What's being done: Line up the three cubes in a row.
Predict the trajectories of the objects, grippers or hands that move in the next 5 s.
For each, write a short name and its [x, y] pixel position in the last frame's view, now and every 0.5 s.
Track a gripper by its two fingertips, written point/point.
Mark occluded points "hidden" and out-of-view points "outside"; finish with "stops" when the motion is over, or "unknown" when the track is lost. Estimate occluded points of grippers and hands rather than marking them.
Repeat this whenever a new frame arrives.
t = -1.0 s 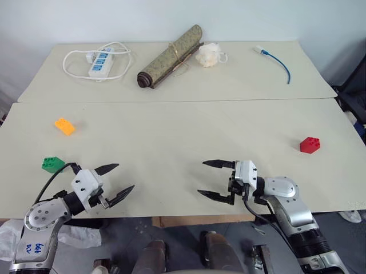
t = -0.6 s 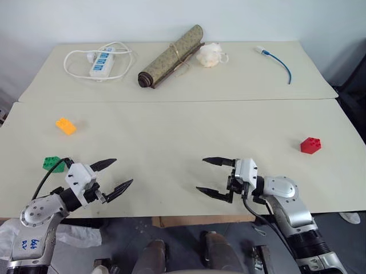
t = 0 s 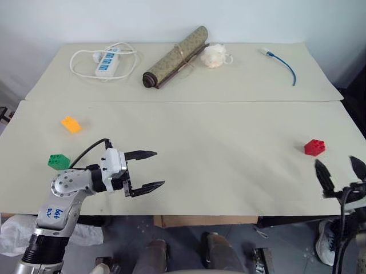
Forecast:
red toy block: [315, 147] [306, 143] [312, 146] [287, 147] [219, 161] [211, 167] stops
green toy block: [59, 162] [53, 167] [57, 164] [55, 165] [54, 166] [55, 165] [56, 164] [58, 162] [56, 161] [101, 159] [158, 171]
yellow toy block: [71, 124] [64, 128] [69, 126] [67, 127] [65, 127] [67, 126] [68, 126] [70, 124] [69, 124] stops
left gripper: [157, 154]/[165, 182] [159, 158]/[168, 185] [159, 156]/[169, 184] [155, 156]/[166, 182] [147, 156]/[159, 181] [126, 162]/[142, 182] [49, 189]/[77, 190] [25, 188]/[53, 182] [45, 170]/[60, 166] [94, 158]/[102, 164] [154, 165]/[154, 178]
right gripper: [350, 156]/[316, 159] [344, 133]/[313, 129] [318, 139]/[298, 138] [291, 142]/[281, 146] [218, 152]/[216, 166] [209, 158]/[208, 176] [212, 155]/[211, 183] [211, 151]/[209, 184] [207, 149]/[204, 182] [215, 149]/[211, 181] [227, 153]/[222, 184]

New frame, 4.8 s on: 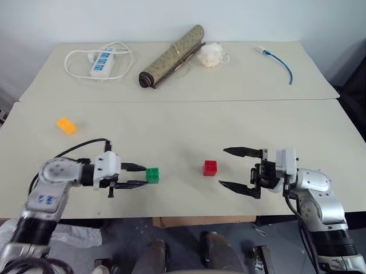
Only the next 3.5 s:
green toy block: [152, 175] [166, 166] [165, 166] [172, 164] [170, 164] stops
yellow toy block: [66, 126] [68, 125] [65, 125] [77, 120] [74, 120] [84, 125] [94, 130] [108, 146]
left gripper: [147, 169]/[148, 182] [164, 159]/[163, 171] [120, 131]/[132, 155] [9, 205]/[42, 197] [37, 135]/[65, 126] [58, 134]/[79, 131] [78, 133]/[93, 136] [100, 142]/[108, 151]
right gripper: [223, 150]/[218, 181] [234, 159]/[228, 190] [221, 153]/[216, 184] [203, 143]/[198, 178] [201, 146]/[196, 180] [205, 147]/[199, 179] [209, 147]/[203, 179] [212, 148]/[205, 179]

